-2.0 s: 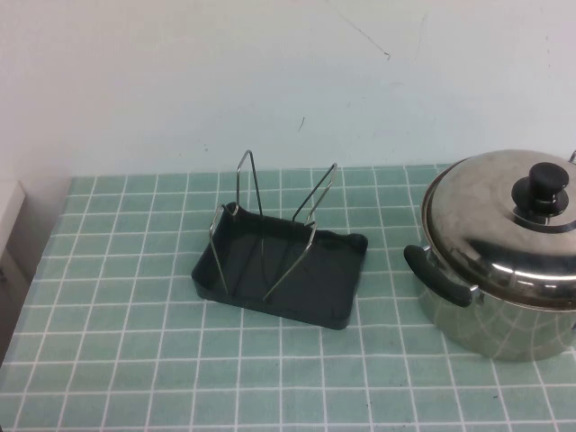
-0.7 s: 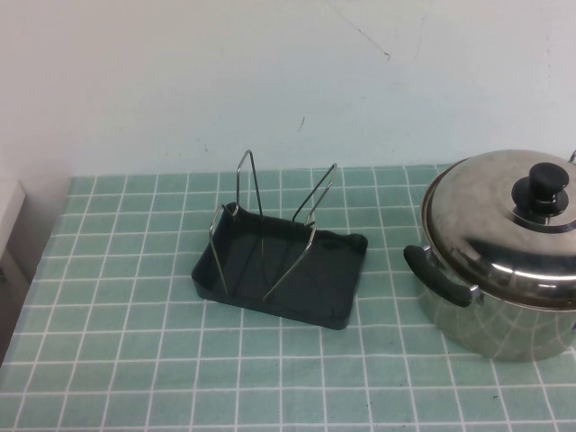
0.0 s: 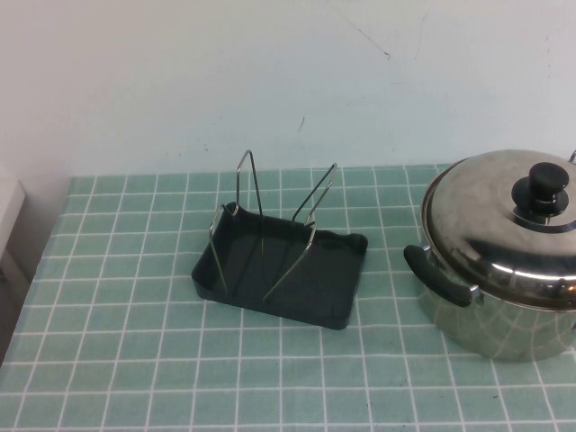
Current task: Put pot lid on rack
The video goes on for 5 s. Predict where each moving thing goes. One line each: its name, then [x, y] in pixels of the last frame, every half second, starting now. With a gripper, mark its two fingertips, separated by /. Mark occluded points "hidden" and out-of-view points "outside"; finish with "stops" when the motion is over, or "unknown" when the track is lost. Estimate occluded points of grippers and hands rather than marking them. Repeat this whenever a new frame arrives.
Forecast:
steel pot lid with black knob: [527, 228] [527, 228] [527, 228] [527, 228] [527, 228] [527, 228] [506, 177] [428, 171] [270, 250] [216, 247] [210, 226]
robot's left gripper: outside outside outside [54, 134]/[54, 134] [119, 169]/[119, 169] [143, 190]/[143, 190] [154, 193]/[154, 191] [198, 255]/[171, 199] [195, 249]/[169, 196] [182, 223]/[175, 210] [192, 188]/[188, 175]
robot's right gripper: outside outside outside outside [505, 174]/[559, 148] [501, 182]/[525, 171] [510, 137]/[535, 124] [401, 93]/[418, 56] [211, 198]/[227, 155] [198, 188]/[214, 150] [225, 154]/[252, 67]

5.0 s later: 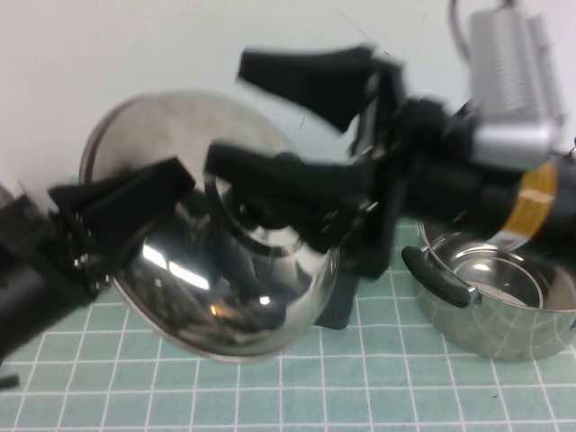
steel pot lid with black knob: [210, 226] [197, 110] [257, 155] [254, 171] [256, 180] [275, 194] [277, 199] stops
black lid rack with wire holders: [280, 256] [280, 256] [280, 256] [280, 256] [280, 256] [288, 257] stops
robot's left gripper: [192, 188]/[188, 175] [201, 90]/[211, 85] [265, 140]/[276, 137] [265, 162]/[275, 158] [269, 169]/[280, 167] [294, 189]/[305, 190] [283, 191]/[307, 196] [227, 76]/[264, 94] outside outside [188, 219]/[188, 219]
robot's right gripper: [225, 154]/[252, 67] [539, 54]/[542, 46] outside outside outside outside outside outside outside outside outside

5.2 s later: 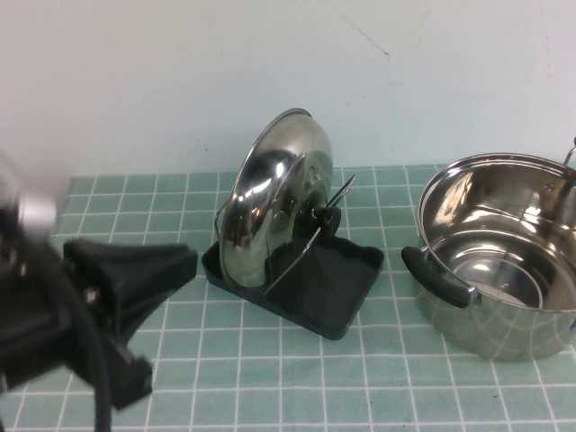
robot's left gripper: [193, 251]/[194, 251] [169, 331]/[169, 331] [171, 330]/[171, 330] [116, 345]/[117, 345] [19, 356]/[19, 357] outside outside outside outside stops

